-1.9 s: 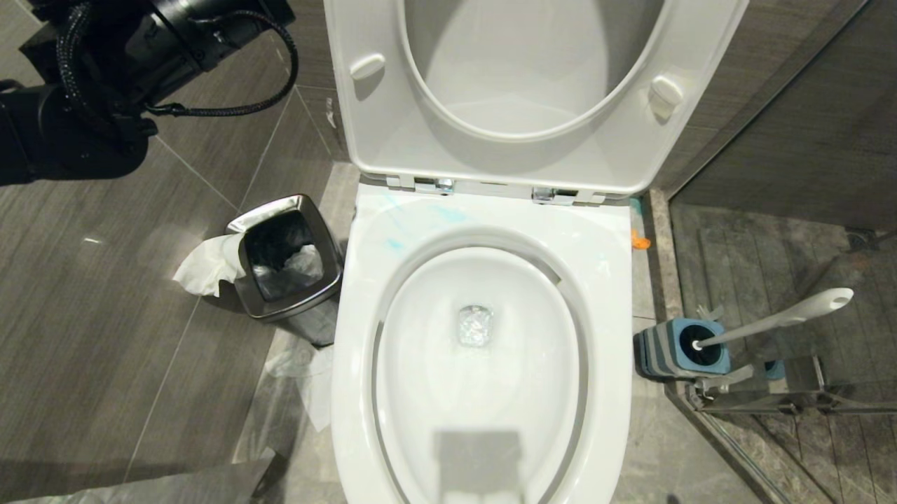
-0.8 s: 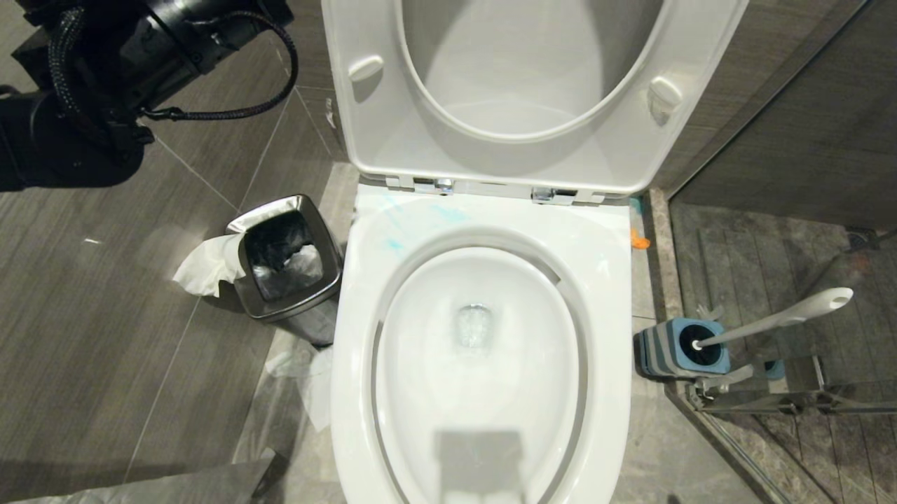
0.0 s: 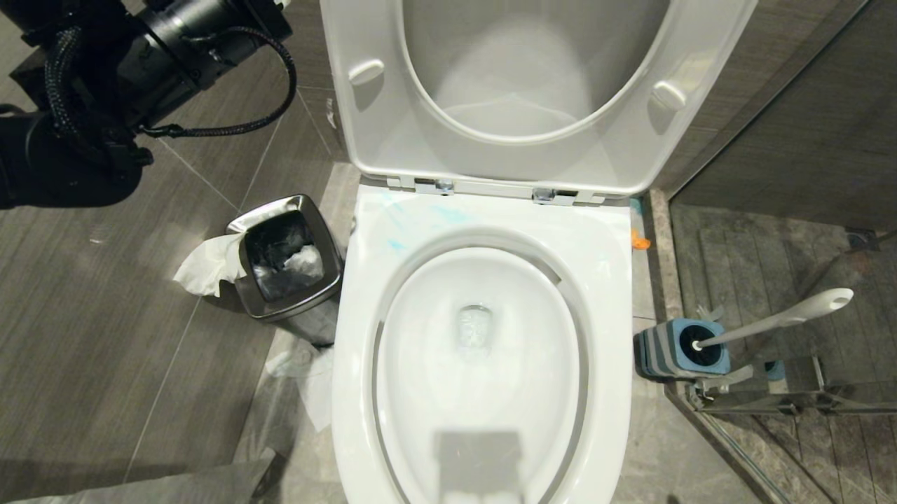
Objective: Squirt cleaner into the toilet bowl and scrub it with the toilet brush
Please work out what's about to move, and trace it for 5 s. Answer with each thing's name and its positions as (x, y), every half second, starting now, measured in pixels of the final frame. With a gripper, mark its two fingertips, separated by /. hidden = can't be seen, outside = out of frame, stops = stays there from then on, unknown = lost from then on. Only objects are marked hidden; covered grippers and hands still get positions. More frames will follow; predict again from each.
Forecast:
white toilet lid: (528, 67) (534, 67) (542, 68) (552, 71) (556, 72) (547, 71) (535, 68) (509, 63) stops
white toilet seat ring: (527, 80) (532, 81) (541, 82) (553, 85) (556, 118) (540, 231) (519, 338) (499, 368) stops
white-wrapped gripper: outside outside (316, 14)/(311, 8) (302, 51)/(299, 35) (268, 85)/(265, 68) (210, 94)/(206, 77) (155, 98)/(150, 81) (117, 93)/(113, 77) (100, 78)/(97, 62) (97, 65)/(94, 50) (109, 82)/(104, 67)

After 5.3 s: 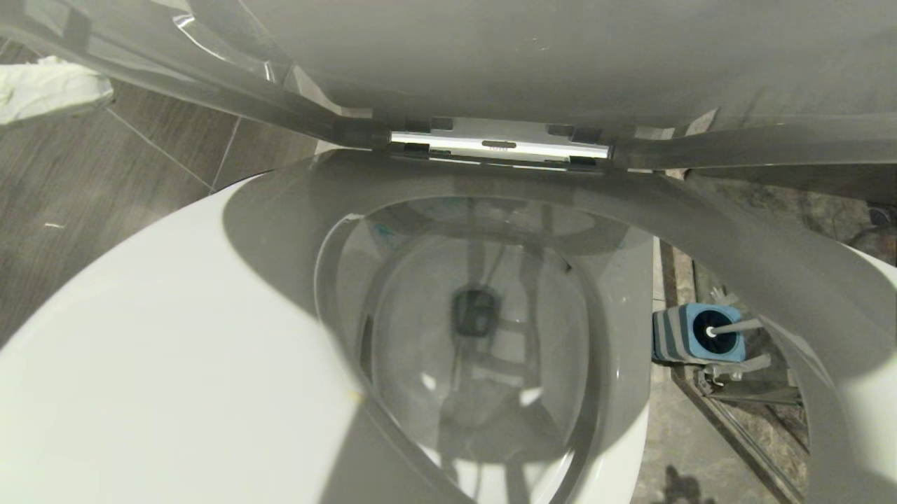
white-wrapped gripper: (114, 95)/(109, 80) (132, 120)/(128, 105) (161, 161)/(157, 144) (150, 228)/(144, 211) (147, 246)/(142, 231) (183, 195)/(178, 177) (196, 263)/(193, 248) (216, 407)/(213, 391) outside (163, 468)/(160, 451) (171, 363)/(167, 346)

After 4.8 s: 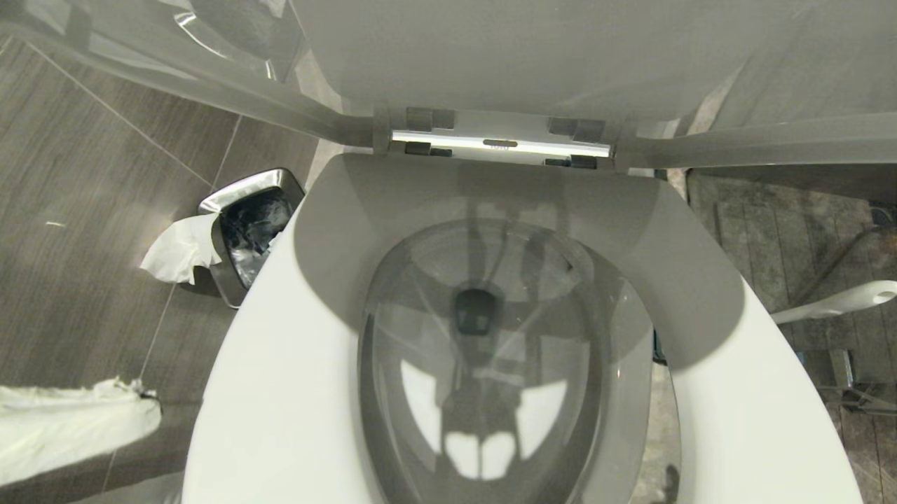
white-wrapped gripper: (161, 419)/(157, 402) (193, 285)/(189, 269) (253, 189)/(247, 172) (288, 159)/(283, 143) (310, 135)/(306, 118) (320, 120)/(316, 103) (326, 113)/(322, 96) (332, 106)/(327, 89) (334, 103)/(330, 88) stops

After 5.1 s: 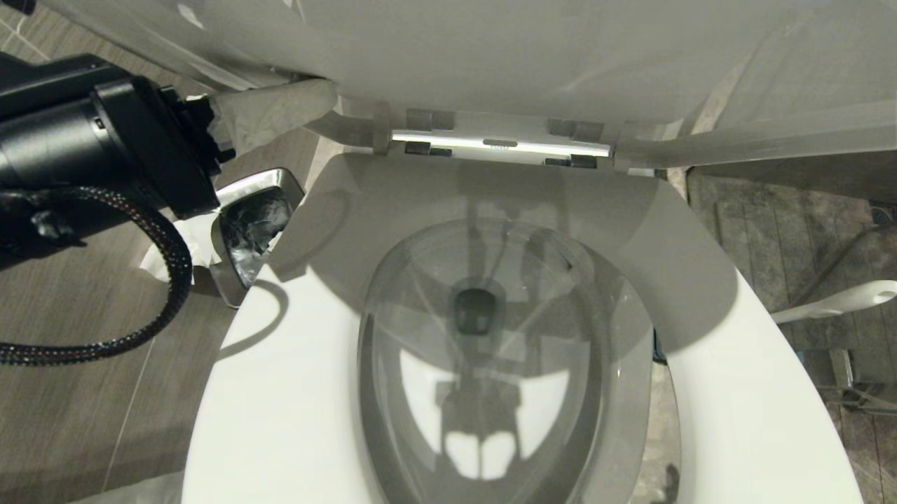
white toilet lid: (514, 63) (523, 62) (531, 62) (536, 62) (538, 62) (535, 62) (536, 66) (544, 97) (547, 189) (514, 219) (511, 233)
white toilet seat ring: (516, 378) (516, 378) (516, 378) (516, 378) (516, 378) (516, 378) (514, 379) (508, 382) (499, 380) (492, 375) (491, 375)
white-wrapped gripper: (338, 101)/(334, 85) (321, 77)/(316, 59) (278, 29)/(272, 10) (157, 0)/(147, 0) outside outside outside outside outside outside outside

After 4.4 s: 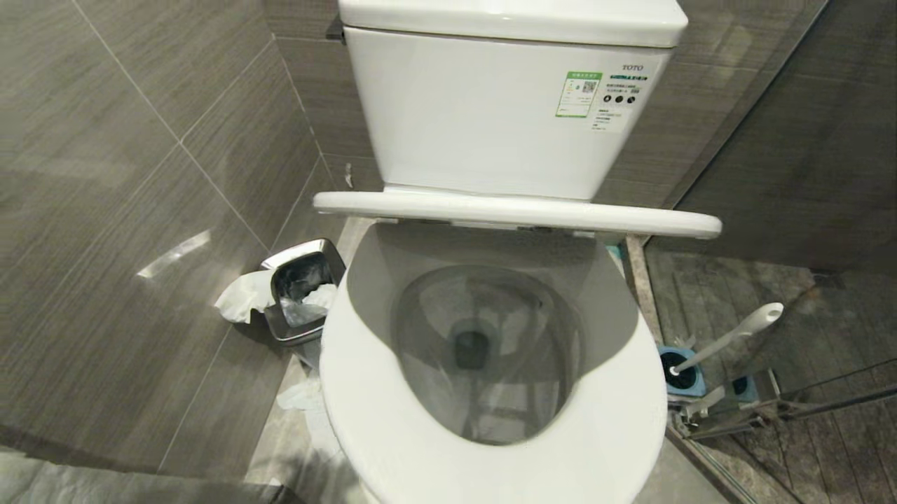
white toilet lid: (514, 216) (512, 230) (509, 245) (506, 266) (501, 312) (497, 352) (492, 364) (486, 373) stops
white-wrapped gripper: outside outside outside (326, 148)/(323, 131) (385, 246)/(383, 233) (430, 325)/(427, 317) (414, 333)/(412, 326) (399, 343)/(398, 336) (403, 359)/(401, 352) (404, 348)/(402, 341) (384, 202)/(383, 192)

